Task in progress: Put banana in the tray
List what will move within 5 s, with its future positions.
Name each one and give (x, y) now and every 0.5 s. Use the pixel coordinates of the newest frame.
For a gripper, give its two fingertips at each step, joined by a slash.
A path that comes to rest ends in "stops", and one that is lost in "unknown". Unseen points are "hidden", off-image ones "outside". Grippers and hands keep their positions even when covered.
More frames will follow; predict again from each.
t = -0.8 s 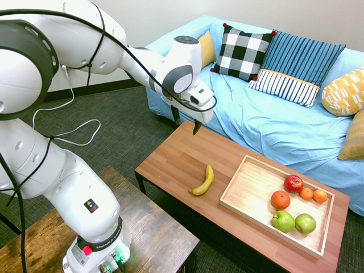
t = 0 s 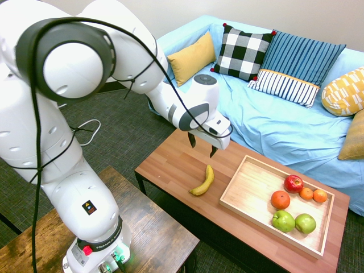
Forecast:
yellow banana: (205, 183) (205, 183) (205, 183) (205, 183) (205, 183) (204, 182) (221, 165) (246, 175) (252, 182) (253, 188) (255, 193)
gripper: (211, 156)/(195, 146) (215, 174)/(199, 165) (215, 183)/(200, 174) (215, 187)/(201, 177) (214, 187)/(202, 179) (212, 184)/(205, 180) (225, 166)/(221, 163) (256, 178)/(252, 174) (259, 193)/(255, 189) (261, 196)/(258, 193) (265, 195)/(258, 188)

